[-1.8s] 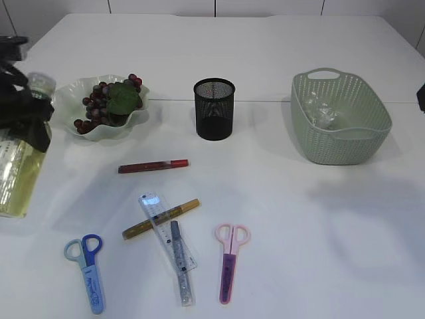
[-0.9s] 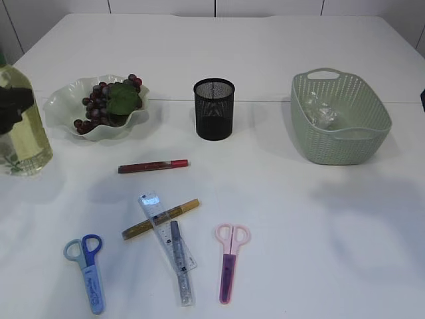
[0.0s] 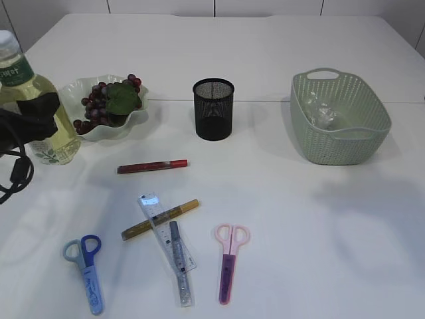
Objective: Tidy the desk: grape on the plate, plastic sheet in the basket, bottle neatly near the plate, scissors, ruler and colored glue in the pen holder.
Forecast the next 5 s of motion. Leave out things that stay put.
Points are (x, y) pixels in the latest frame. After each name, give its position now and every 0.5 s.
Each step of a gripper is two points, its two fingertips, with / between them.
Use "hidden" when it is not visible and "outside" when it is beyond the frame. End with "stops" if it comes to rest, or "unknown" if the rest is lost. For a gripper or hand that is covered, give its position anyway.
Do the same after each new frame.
bottle of yellow tea: (39, 106) (54, 119) (65, 129) stops
robot's left gripper: (32, 99)/(59, 99) (58, 111)/(82, 111) (64, 122)/(87, 122) (65, 124)/(89, 124) (62, 123)/(94, 123) (58, 110)/(90, 110) (59, 110)/(90, 110) (58, 109)/(89, 108) (43, 74)/(76, 73) (11, 37)/(47, 36) outside/(0, 2)

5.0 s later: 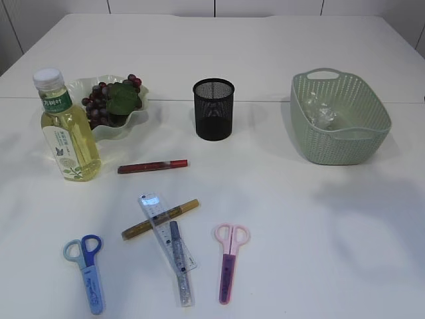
robot's right gripper: outside outside outside outside (423, 114)/outside (359, 154)/(414, 157) (289, 182)/(339, 188) (261, 228)/(309, 236) (238, 245)/(286, 256) (232, 232)/(277, 243) (221, 223)/(264, 233)

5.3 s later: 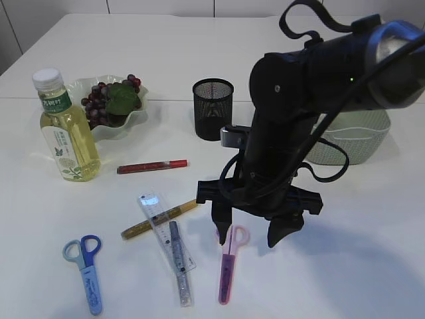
robot's right gripper: (222, 239)/(265, 243) (212, 248)/(255, 248) (214, 257)/(256, 259) (214, 260)/(255, 263) (214, 262)/(255, 266) (218, 260)/(259, 264) (217, 259)/(258, 263) (198, 279)/(235, 280) (202, 275)/(238, 276) (203, 274)/(239, 274) (205, 275)/(242, 275)

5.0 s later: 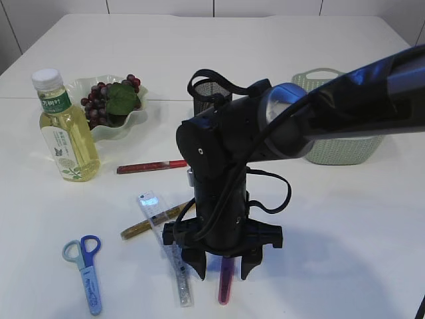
robot's right gripper: (205, 275)/(241, 275) (213, 272)/(249, 271) (215, 266)/(250, 267) (213, 262)/(247, 263) (212, 261)/(247, 262) (210, 260)/(245, 261) (211, 261)/(246, 261) (216, 262)/(242, 262) (216, 266)/(242, 266) (215, 266)/(241, 266) (220, 264)/(236, 264)

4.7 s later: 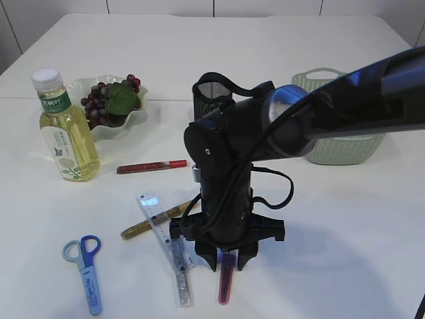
pink scissors: (229, 259) (228, 258) (230, 256) (229, 259) (227, 267) (222, 275) (229, 268) (229, 243) (224, 213) (211, 179) (199, 123)
robot's right gripper: (216, 265)/(239, 265) (220, 263)/(236, 263) (224, 260)/(237, 260) (221, 268)/(233, 264) (222, 274)/(233, 269) (217, 283)/(228, 277) (223, 276)/(233, 271) (225, 257)/(235, 252) (218, 221)/(228, 216) (208, 183)/(217, 178) (194, 133)/(203, 128)

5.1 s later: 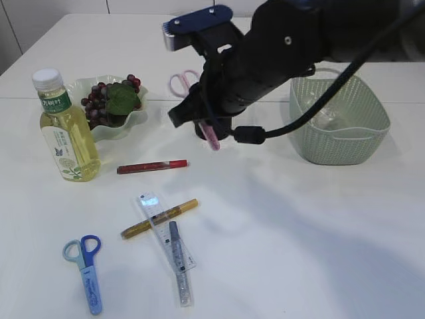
pink scissors: (197, 106) (202, 62) (198, 43) (206, 31) (209, 49) (209, 59) (209, 71) (209, 86) (210, 100) (210, 106) (210, 106)
robot's right gripper: (197, 115)/(206, 110) (208, 58)/(218, 54) (195, 52)/(204, 48) (203, 41)/(211, 38) (206, 54)/(214, 51) (206, 58)/(215, 55) (206, 66)/(214, 63) (207, 66)/(215, 63) (207, 78)/(222, 74) (207, 76)/(226, 70) (224, 83)/(244, 79)

